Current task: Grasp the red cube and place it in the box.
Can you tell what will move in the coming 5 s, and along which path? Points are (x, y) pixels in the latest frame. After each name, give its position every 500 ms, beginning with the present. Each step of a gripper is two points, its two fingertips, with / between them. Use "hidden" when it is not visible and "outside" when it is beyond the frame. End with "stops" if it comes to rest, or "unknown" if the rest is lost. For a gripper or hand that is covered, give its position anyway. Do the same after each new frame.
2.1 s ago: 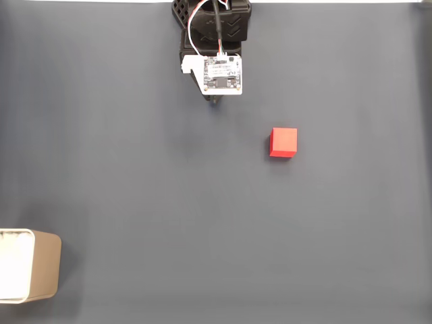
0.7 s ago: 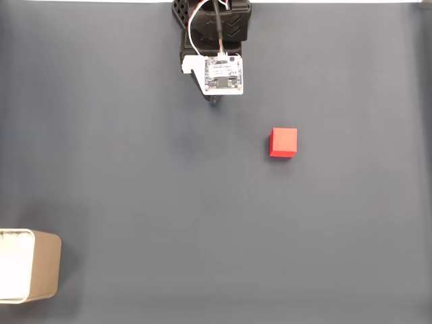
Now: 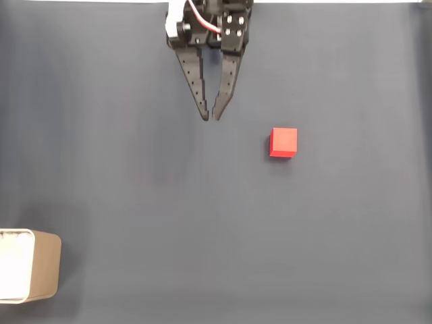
black robot gripper: (206, 120)/(217, 120) (205, 117)/(216, 118) (205, 121)/(216, 123) (219, 126)/(229, 127) (241, 127)/(252, 127) (255, 125)/(269, 122) (263, 124)/(286, 115) (268, 129)/(302, 110) (270, 135)/(306, 113) (269, 138)/(305, 115) (267, 138)/(303, 116)

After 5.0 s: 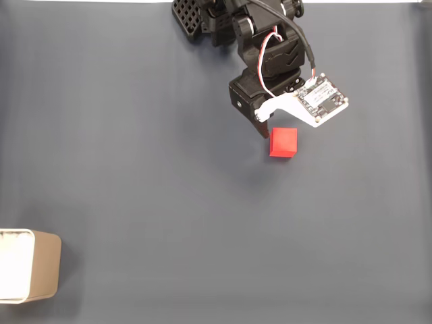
red cube: (283, 142) (283, 142) (283, 142) (286, 143) (290, 144) (292, 144) (294, 144) (294, 144) (298, 146) (301, 152) (297, 172)
black robot gripper: (267, 138)/(303, 115) (268, 142)/(304, 120) (267, 145)/(304, 123) (273, 150)/(308, 127) (278, 153)/(310, 129) (282, 153)/(310, 130) (284, 154)/(309, 132) (283, 153)/(306, 134) (286, 154)/(310, 134) (288, 161)/(314, 142) (281, 180)/(313, 166)

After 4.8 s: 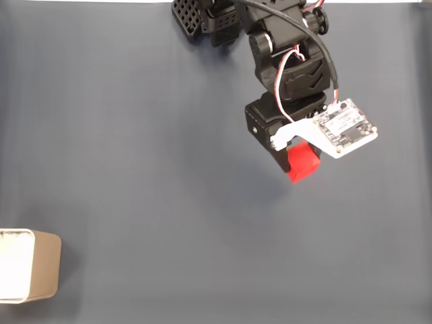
red cube: (302, 162) (285, 191) (254, 221) (190, 248) (120, 257) (64, 263) (35, 273) (11, 276) hidden hidden hidden
black robot gripper: (287, 171)/(317, 155) (268, 198)/(303, 188) (236, 226)/(274, 223) (171, 247)/(212, 254) (102, 253)/(141, 269) (46, 260)/(85, 281) (16, 269)/(54, 293) (2, 271)/(29, 295) (0, 266)/(17, 291) (0, 260)/(7, 285) (0, 255)/(0, 280)

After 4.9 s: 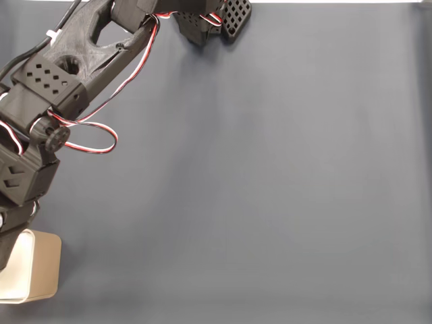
black robot gripper: (0, 255)/(0, 281) (0, 252)/(0, 279) (0, 252)/(0, 283) (0, 252)/(9, 287) (0, 248)/(40, 290) (0, 246)/(33, 289) (11, 250)/(28, 279) (108, 244)/(119, 249) (202, 170)/(212, 172) (210, 122)/(218, 125) (210, 108)/(216, 110)

